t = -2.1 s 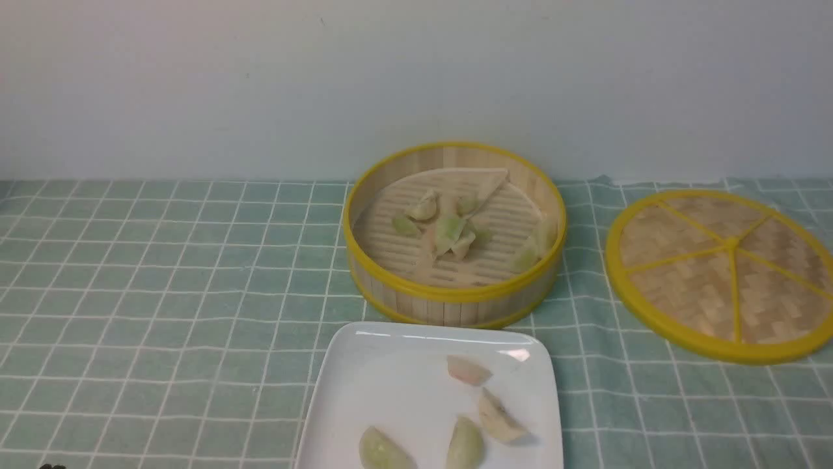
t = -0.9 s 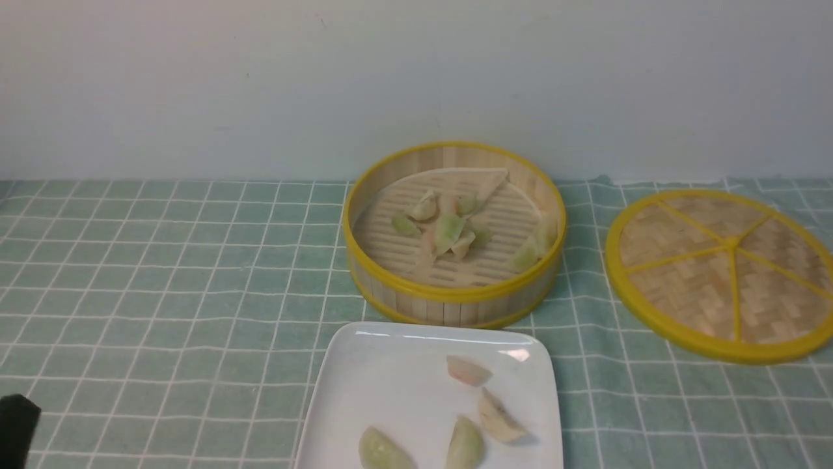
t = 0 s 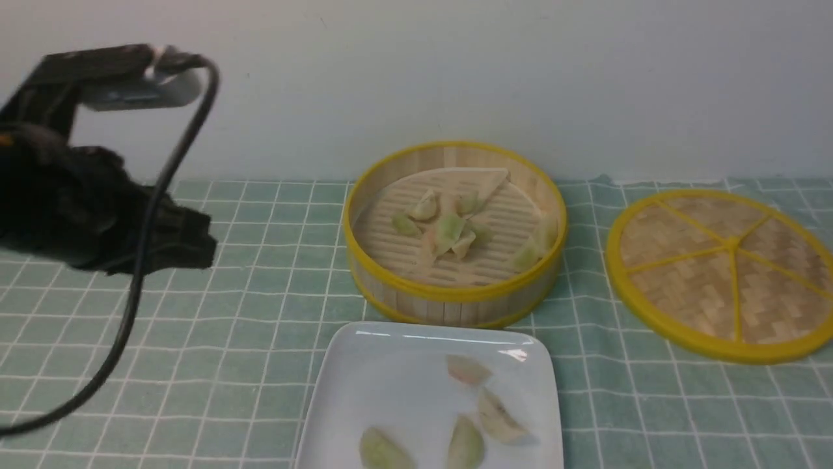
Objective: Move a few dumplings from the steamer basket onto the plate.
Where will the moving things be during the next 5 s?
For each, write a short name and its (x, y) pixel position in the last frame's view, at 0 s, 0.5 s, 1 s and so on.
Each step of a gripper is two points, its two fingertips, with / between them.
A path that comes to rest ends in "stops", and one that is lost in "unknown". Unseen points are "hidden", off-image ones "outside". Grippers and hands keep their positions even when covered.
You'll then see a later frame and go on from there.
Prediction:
beige dumpling: (423, 207) (423, 207) hidden hidden hidden hidden hidden (389, 401) stops
robot's left gripper: (208, 254)/(208, 254) (371, 191)/(371, 191) (407, 185)/(428, 196) (415, 208)/(436, 222) (407, 162)/(422, 172) (341, 210)/(360, 220) (377, 393)/(396, 408) (364, 340)/(377, 347) (251, 327)/(251, 327) (29, 339)/(29, 339) outside
robot's right gripper: outside outside outside outside outside outside (820, 332)/(820, 332) (691, 230)/(691, 230) (485, 220)/(505, 208) (445, 252)/(474, 231) (469, 230)/(490, 216)

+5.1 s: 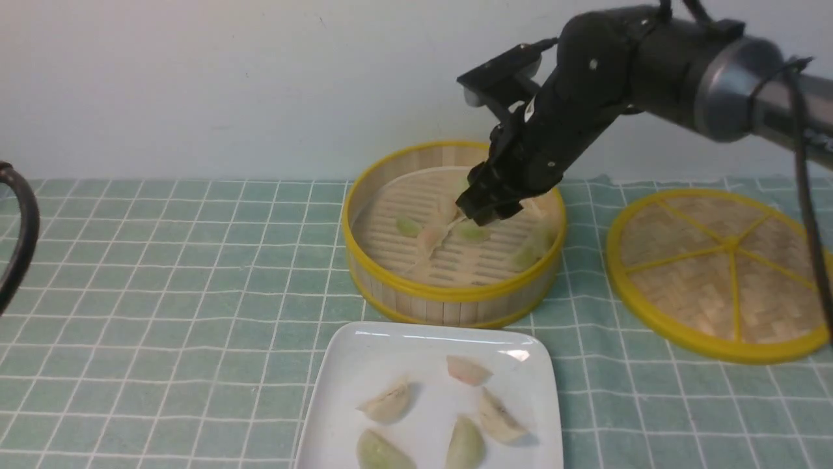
green and cream dumpling clump: hidden (501, 163) (501, 267) (501, 371) (496, 381) (492, 385) stops
robot's left gripper: outside outside outside outside outside (25, 278)/(25, 278) (57, 243)/(57, 243) (11, 317)/(11, 317) outside (15, 401)/(15, 401) outside
robot's right gripper: (479, 217)/(500, 202) (507, 183)/(532, 167) (496, 253)/(520, 240) (498, 379)/(521, 366) (519, 354)/(563, 333) outside outside outside stops

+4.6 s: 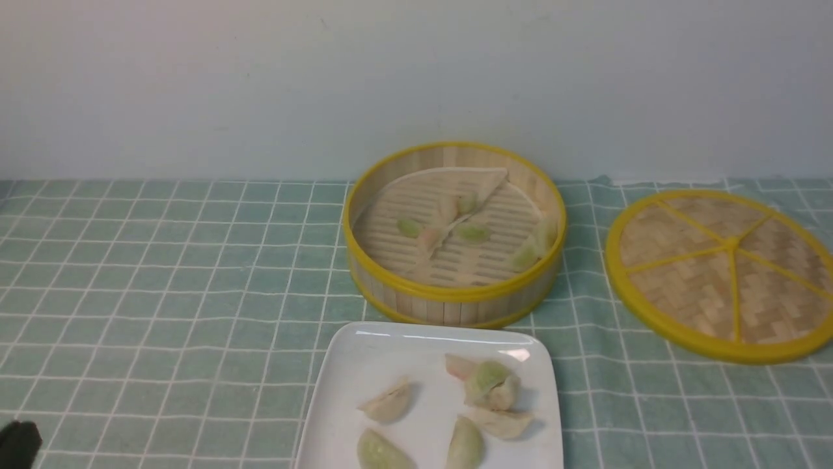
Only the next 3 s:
robot's left gripper: (36, 435)/(36, 435) outside stops

